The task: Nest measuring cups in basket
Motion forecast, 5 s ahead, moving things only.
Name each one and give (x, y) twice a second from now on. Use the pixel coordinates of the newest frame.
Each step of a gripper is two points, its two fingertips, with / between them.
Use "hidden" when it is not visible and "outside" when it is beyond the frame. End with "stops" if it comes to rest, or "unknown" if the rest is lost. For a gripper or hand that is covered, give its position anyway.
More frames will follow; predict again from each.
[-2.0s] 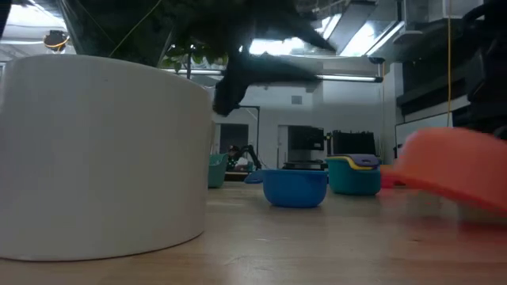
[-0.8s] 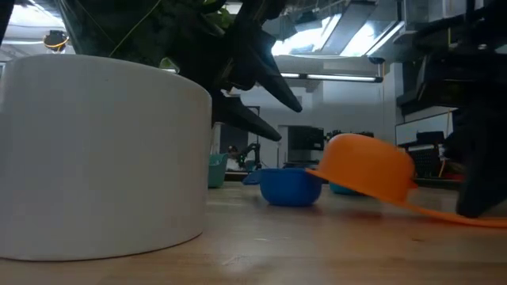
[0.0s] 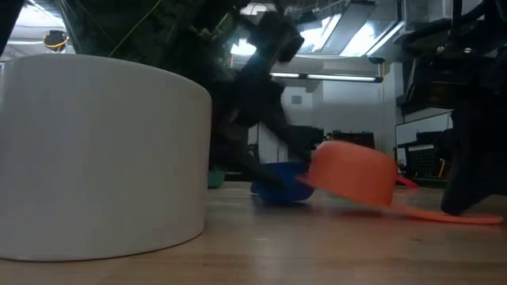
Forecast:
orange measuring cup: (374, 182) (385, 177) (390, 174) (390, 175) (390, 184) (396, 194) (410, 196) stops
blue measuring cup: (283, 183) (285, 185) (279, 187) (273, 186) stops
left gripper: (310, 162)/(284, 188) (327, 159)/(306, 189) (342, 139)/(324, 170) (346, 136)/(327, 164) (348, 135)/(328, 163) (347, 131)/(329, 164) (347, 129)/(329, 162) stops
right gripper: (455, 215)/(443, 211) (462, 213)/(450, 208) (467, 209)/(455, 204) (466, 208)/(454, 203) (464, 207)/(452, 201) (463, 212)/(452, 206) outside outside outside outside outside

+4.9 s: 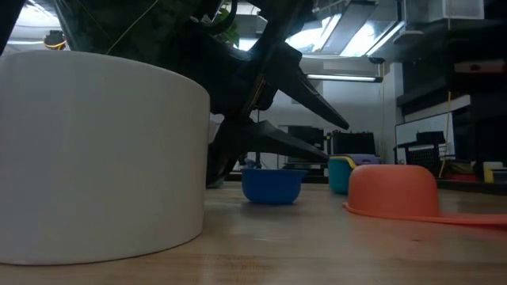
orange measuring cup: (410, 196) (410, 196) (409, 196) (405, 195) (400, 194) (394, 193) (411, 177) (433, 154) (430, 94) (420, 32) (394, 26)
left gripper: (349, 127)/(330, 160) (349, 127)/(330, 160) (349, 127)/(330, 160) (349, 127)/(330, 160) (349, 127)/(330, 160) (349, 127)/(330, 160) (349, 127)/(330, 160) (349, 127)/(330, 160) (349, 128)/(330, 160) (364, 92)/(343, 124) (386, 27)/(370, 60)
right gripper: outside outside (505, 214)/(501, 205) (505, 212)/(498, 202) (504, 209)/(493, 198) (503, 206)/(487, 193) outside outside outside outside outside

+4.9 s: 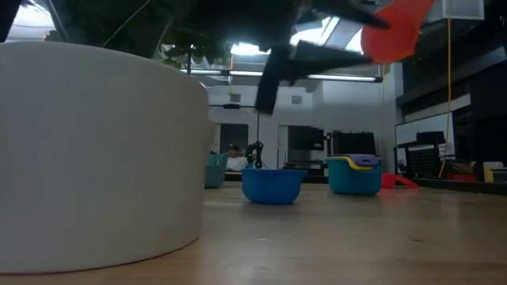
orange measuring cup: (395, 27) (390, 25) (384, 23) (383, 22) (383, 22) (383, 23) (381, 23) (378, 25) (395, 15) (391, 21) (380, 54)
left gripper: (389, 26)/(372, 60) (375, 32)/(359, 57) (361, 38)/(345, 54) (361, 40)/(345, 54) (361, 41)/(349, 52) (360, 43)/(353, 49) (358, 44)/(355, 48) (355, 46)/(353, 49) (373, 30)/(370, 33) (368, 35)/(366, 38) (355, 67)/(353, 70)

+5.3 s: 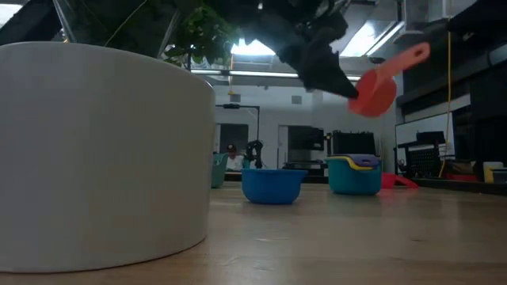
orange measuring cup: (383, 84) (370, 106) (363, 112) (362, 113) (361, 116) (359, 122) (358, 127) (359, 139) (360, 153) (359, 162) (359, 162)
left gripper: (358, 94)/(356, 97) (348, 111)/(345, 112) (343, 114)/(341, 116) (343, 114)/(340, 116) (342, 116)/(339, 117) (342, 115)/(340, 117) (343, 114)/(340, 116) (343, 123)/(340, 125) (345, 126)/(341, 128) (342, 123)/(338, 126) (333, 130)/(328, 132)
right gripper: outside outside outside (375, 63)/(371, 59) (368, 94)/(364, 91) (369, 106)/(365, 103) (372, 111)/(369, 109) (371, 113)/(368, 111) (375, 120)/(372, 116) (385, 127)/(381, 124) (395, 138)/(390, 134)

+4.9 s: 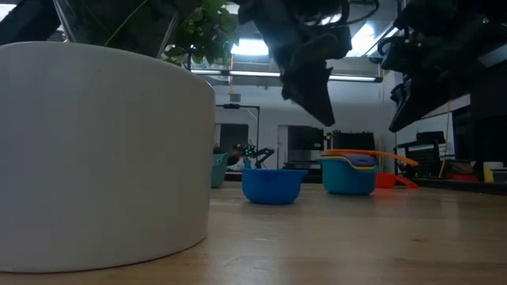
orange measuring cup: (359, 162) (359, 162) (357, 162) (349, 163) stops
blue measuring cup: (273, 186) (273, 186) (273, 186) (273, 186) (273, 186) (273, 186) (273, 186) (283, 186) (338, 186) (363, 188) (364, 188)
left gripper: (334, 123)/(329, 126) (332, 159)/(326, 158) (352, 168)/(343, 167) (350, 160)/(341, 159) (333, 128)/(323, 131) (309, 109)/(297, 118) (287, 139)/(270, 146) (273, 162)/(252, 168) (296, 160)/(274, 164) (325, 152)/(301, 160) (341, 158)/(316, 170)
right gripper: (394, 132)/(389, 129) (398, 159)/(394, 153) (394, 169)/(388, 165) (386, 160)/(381, 156) (392, 141)/(387, 138) (395, 124)/(390, 120) stops

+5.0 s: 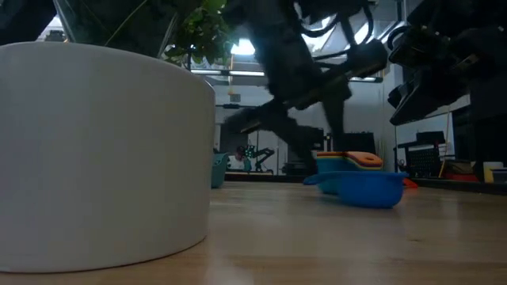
blue measuring cup: (364, 188) (398, 190) (398, 190) (399, 190) (401, 191) (399, 191) (391, 190) (382, 183) (380, 154) (382, 112) (368, 103)
left gripper: (341, 158)/(316, 170) (369, 175)/(337, 187) (387, 170)/(356, 185) (391, 166)/(364, 182) (391, 165)/(364, 182) (374, 174)/(347, 188) (364, 177)/(340, 190) (346, 176)/(335, 184) (348, 150)/(343, 155) (364, 106)/(359, 110) (358, 95)/(354, 99)
right gripper: (394, 124)/(390, 120) (403, 130)/(398, 126) (415, 149)/(410, 145) (418, 171)/(411, 167) (425, 180)/(415, 177) (425, 182)/(417, 179) (423, 181)/(414, 178) (441, 171)/(432, 167) (451, 157)/(443, 152) (457, 139)/(449, 136) (458, 135)/(450, 132)

